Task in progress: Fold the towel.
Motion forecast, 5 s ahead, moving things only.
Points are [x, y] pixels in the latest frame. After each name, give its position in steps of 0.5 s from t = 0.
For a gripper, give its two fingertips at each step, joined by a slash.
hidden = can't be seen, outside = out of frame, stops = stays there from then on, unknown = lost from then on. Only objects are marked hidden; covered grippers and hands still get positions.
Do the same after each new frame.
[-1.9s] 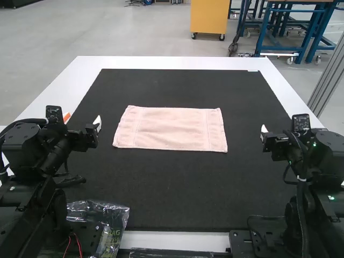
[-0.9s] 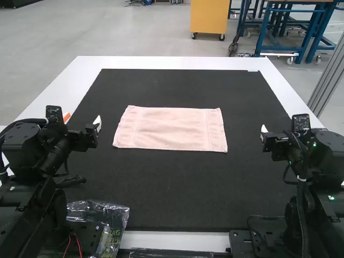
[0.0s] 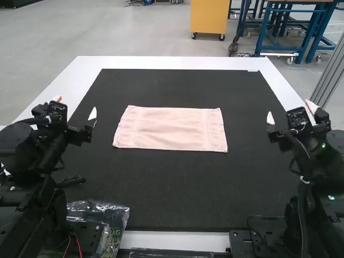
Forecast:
robot's left gripper: [63, 101]/[95, 109] [50, 68]/[85, 74] [77, 92]/[100, 87] [95, 113]/[115, 108] [105, 114]/[123, 113] [109, 113]/[127, 114] [111, 113]/[128, 115] [124, 115]/[124, 115] [123, 108]/[123, 108] [117, 104]/[117, 104] [113, 117]/[113, 117]
robot's right gripper: [273, 117]/[306, 105] [289, 75]/[328, 66] [249, 103]/[271, 104] [240, 110]/[260, 111] [224, 119]/[242, 119] [214, 118]/[231, 117] [210, 116]/[226, 114] [219, 116]/[219, 116] [221, 113]/[221, 113] [225, 108]/[225, 108] [226, 122]/[226, 122]

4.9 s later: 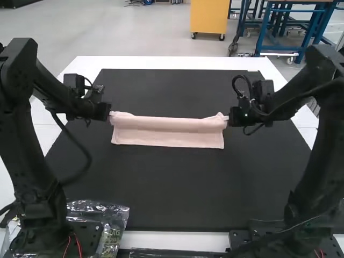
pink towel: [168, 131] [168, 136] [168, 136] [168, 137] [175, 138] [189, 135] [176, 135] [165, 135] stops
robot's left gripper: [114, 114]/[114, 114] [110, 127]/[112, 127] [87, 124]/[107, 122] [86, 119]/[106, 117] [86, 119]/[106, 116] [86, 116]/[106, 113] [85, 114]/[105, 112] [86, 119]/[106, 117] [86, 119]/[106, 117] [87, 120]/[107, 118] [87, 122]/[107, 120]
robot's right gripper: [226, 119]/[226, 119] [226, 135]/[228, 135] [219, 132]/[236, 132] [211, 138]/[228, 137] [229, 139]/[229, 139] [235, 121]/[235, 121] [182, 124]/[182, 124] [157, 126]/[157, 126] [151, 124]/[151, 124] [129, 115]/[140, 116] [150, 112]/[150, 112]

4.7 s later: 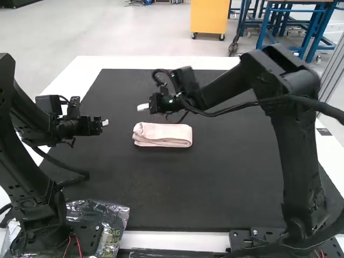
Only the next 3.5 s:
robot's left gripper: [87, 123]/[107, 121] [87, 121]/[107, 118] [88, 121]/[108, 118] [88, 106]/[108, 103] [101, 55]/[121, 52] [71, 17]/[99, 14] [8, 25]/[46, 24] [43, 64]/[79, 65]
robot's right gripper: [140, 108]/[140, 108] [152, 122]/[152, 122] [152, 132]/[152, 132] [153, 124]/[153, 124] [201, 8]/[221, 12] outside outside [294, 78]/[332, 80]

